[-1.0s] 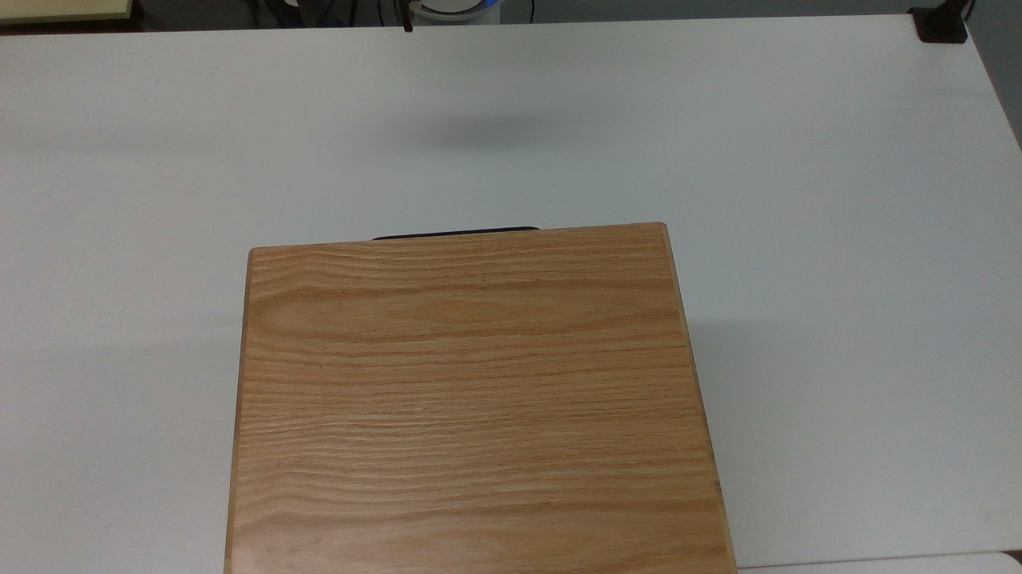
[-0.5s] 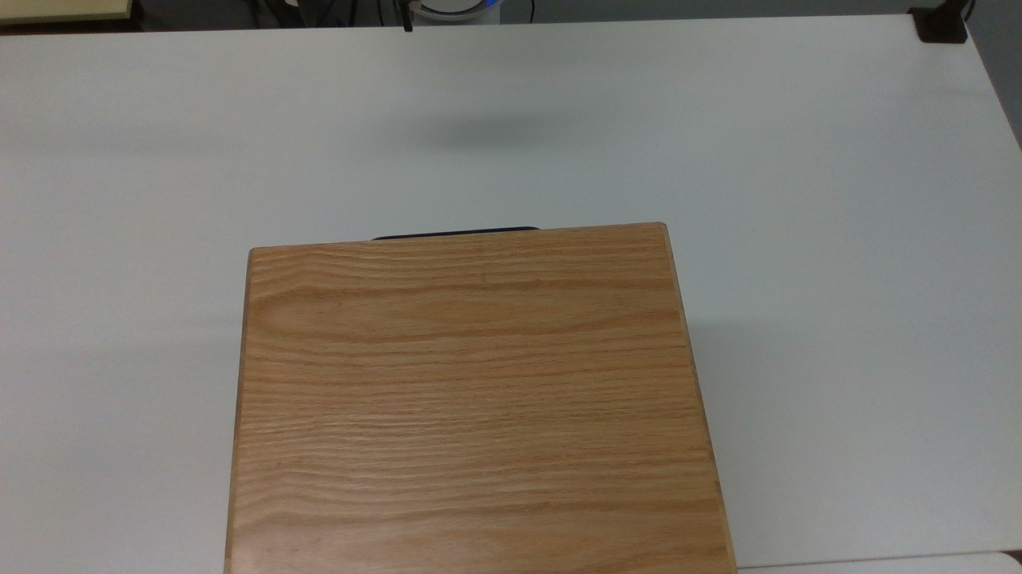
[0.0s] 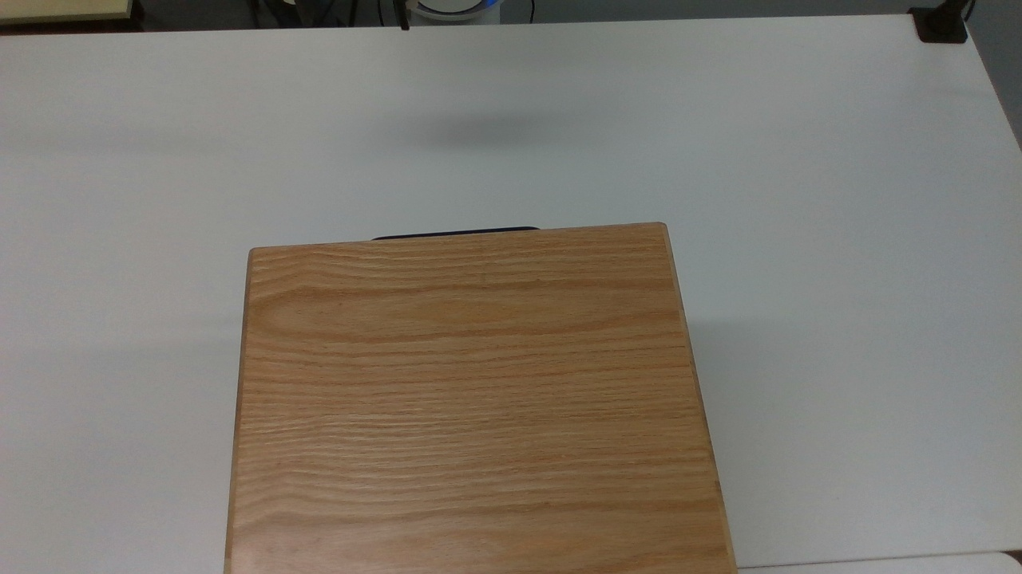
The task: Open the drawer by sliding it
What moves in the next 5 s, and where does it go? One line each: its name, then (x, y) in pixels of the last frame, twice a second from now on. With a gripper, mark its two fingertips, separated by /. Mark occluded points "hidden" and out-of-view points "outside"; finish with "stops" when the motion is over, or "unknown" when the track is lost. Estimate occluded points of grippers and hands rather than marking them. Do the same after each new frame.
gripper: (310, 29)/(401, 32) (300, 26)/(391, 29) (288, 21)/(379, 25) (295, 23)/(386, 26) (295, 25)/(387, 28) (315, 48)/(407, 51) (360, 121)/(455, 123) (388, 144)/(446, 185) (422, 178)/(438, 226) (460, 245)/(469, 269) (468, 258)/(471, 266)

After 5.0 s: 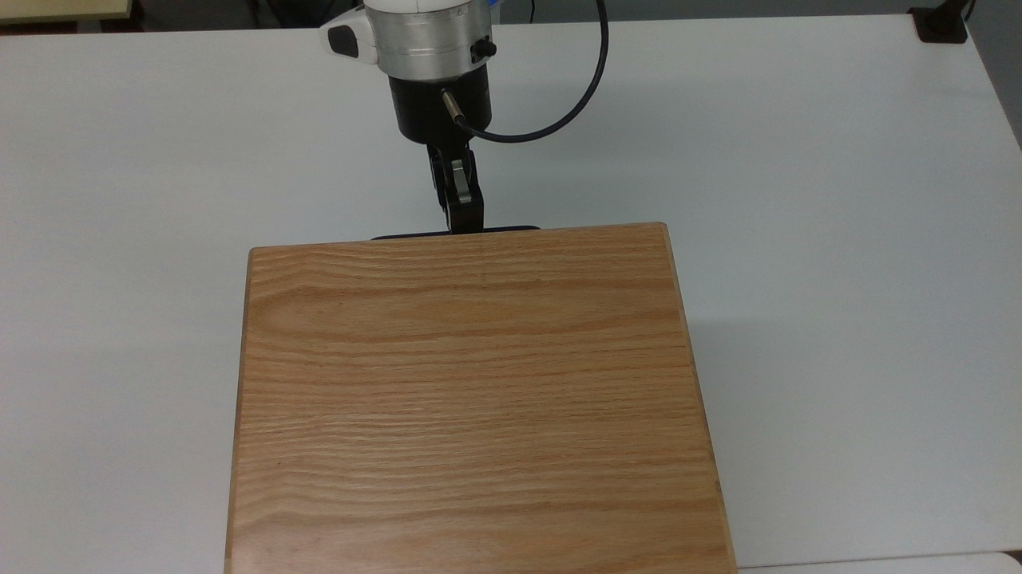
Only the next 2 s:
wooden drawer with black handle: (471, 386) (466, 330) (463, 208) (462, 161) (460, 154)
gripper: (467, 258)/(470, 267) (465, 211)/(468, 219) (463, 93)/(468, 100) (463, 54)/(468, 61) (467, 24)/(485, 39)

